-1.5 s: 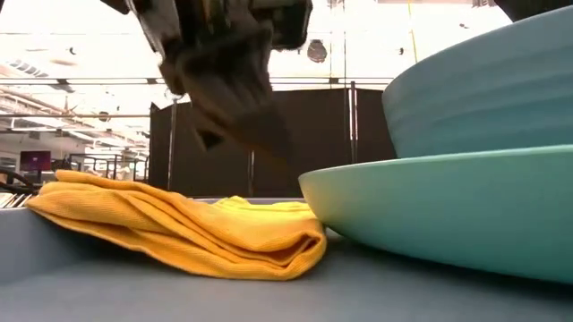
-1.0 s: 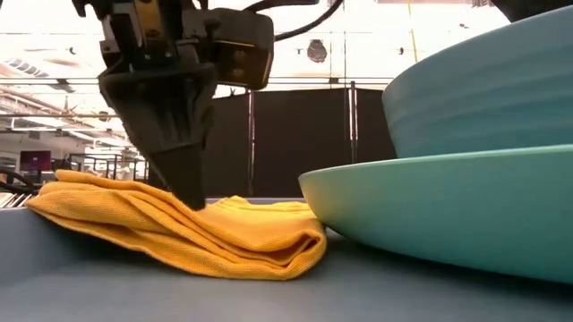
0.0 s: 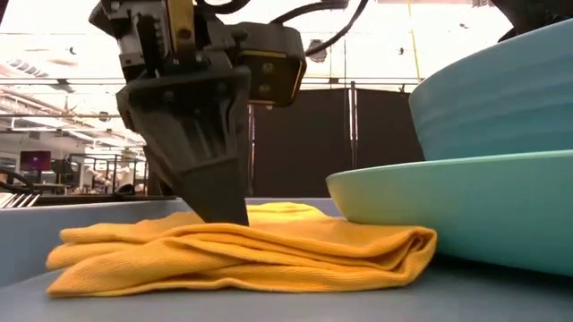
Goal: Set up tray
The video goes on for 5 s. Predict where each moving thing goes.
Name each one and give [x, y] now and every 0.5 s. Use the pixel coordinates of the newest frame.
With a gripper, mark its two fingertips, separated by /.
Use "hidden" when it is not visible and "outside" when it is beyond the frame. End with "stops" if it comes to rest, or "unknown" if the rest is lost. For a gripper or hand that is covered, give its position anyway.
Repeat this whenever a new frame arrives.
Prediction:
robot's left gripper: [238, 235]/[238, 232] [235, 226]/[235, 225] [252, 134]/[252, 132] [93, 141]/[92, 140] [5, 147]/[4, 146] outside outside outside outside outside outside

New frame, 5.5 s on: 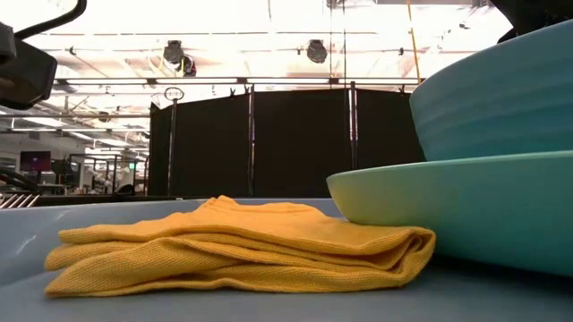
orange-handled fork: [13, 203] [14, 203] [35, 205] [49, 204] [57, 197] [111, 119] [168, 121] [179, 180] [158, 197] [159, 216] [166, 221]
robot's left gripper: outside outside outside outside [2, 205]/[4, 205] [171, 121]/[173, 119] [250, 149]/[251, 148] [247, 184]/[249, 182] [226, 193]/[229, 190] [220, 197]/[229, 190] [219, 198]/[231, 188]

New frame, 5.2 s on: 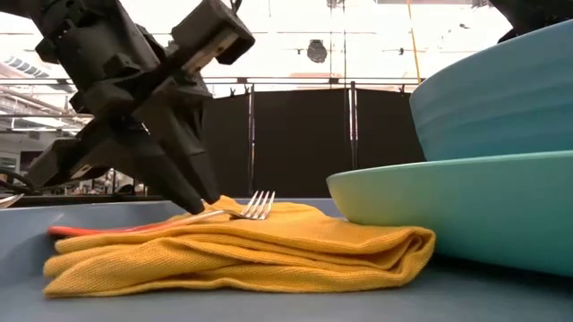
robot's left gripper: [206, 209]/[218, 200] [223, 187]/[234, 177] [286, 131]/[295, 119] [321, 104]/[329, 91] [321, 111]/[328, 100] [300, 126]/[308, 119] [285, 168]/[296, 165] [253, 162]/[268, 158] [242, 178]/[258, 173] [234, 194]/[254, 190] [225, 199]/[261, 191]

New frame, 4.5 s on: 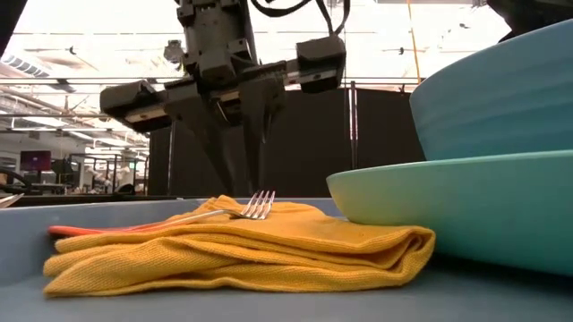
orange-handled fork: [168, 223] [168, 223] [169, 223] [169, 224] [169, 224] [176, 226] [187, 227] [192, 228] stops
robot's left gripper: [234, 194]/[254, 190] [225, 199]/[261, 191] [218, 206]/[255, 199] [204, 211]/[241, 206] [204, 226]/[241, 222] [204, 227]/[236, 224] [213, 227]/[222, 226] [213, 227]/[222, 227] [210, 228]/[239, 225] [208, 226]/[239, 222] [209, 221]/[240, 218]

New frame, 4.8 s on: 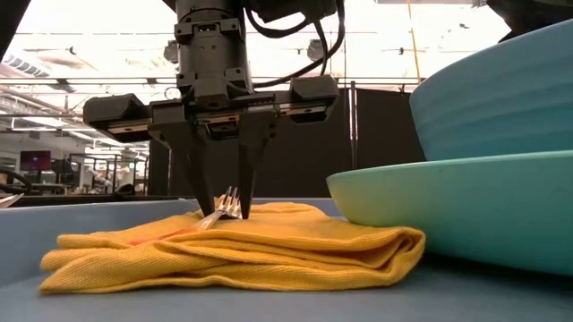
orange-handled spoon: [7, 202] [7, 202] [7, 202] [7, 202] [7, 202] [7, 202] [7, 202] [6, 202] [6, 201] [18, 202] [29, 204]
robot's left gripper: [208, 222]/[239, 218] [216, 187]/[245, 182] [121, 122]/[148, 119] outside outside outside outside outside outside outside outside

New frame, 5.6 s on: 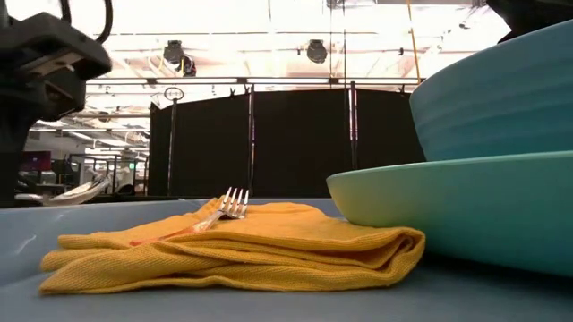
orange-handled fork: [194, 227] [194, 227] [194, 227] [194, 227] [194, 227] [194, 227] [207, 225] [216, 223] stops
orange-handled spoon: [45, 197] [67, 171] [107, 155] [151, 143] [203, 145] [257, 151] [271, 165] [268, 182] [271, 198] [273, 214] [274, 220]
robot's left gripper: outside [96, 177]/[97, 176] [148, 159]/[150, 158] [188, 154]/[189, 153] [224, 157]/[226, 157] [264, 173]/[267, 171] [267, 192]/[269, 191] [271, 192]/[277, 189] [270, 192]/[280, 188] [274, 190]/[275, 190] [250, 199]/[251, 199]

